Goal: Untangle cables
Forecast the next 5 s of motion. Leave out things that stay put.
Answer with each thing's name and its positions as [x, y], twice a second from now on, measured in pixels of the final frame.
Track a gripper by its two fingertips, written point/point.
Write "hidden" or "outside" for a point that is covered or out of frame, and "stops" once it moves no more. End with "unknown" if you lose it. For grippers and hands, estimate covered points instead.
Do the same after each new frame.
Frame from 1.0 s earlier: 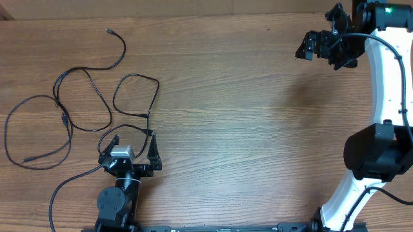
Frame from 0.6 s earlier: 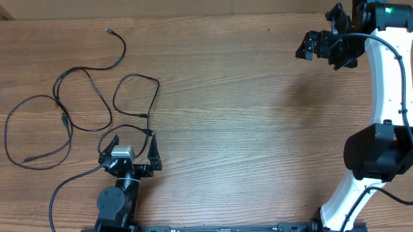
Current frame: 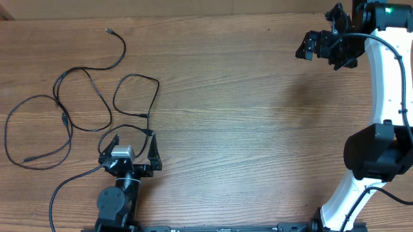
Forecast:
robot's right gripper: [299, 57]/[329, 62] [300, 57]/[329, 62] [299, 57]/[329, 62] [300, 57]/[329, 62] [300, 57]/[330, 62] [290, 28]/[325, 25] [288, 17]/[328, 8] [288, 51]/[329, 37] [291, 110]/[331, 95] [288, 125]/[325, 112] [284, 132]/[318, 122]

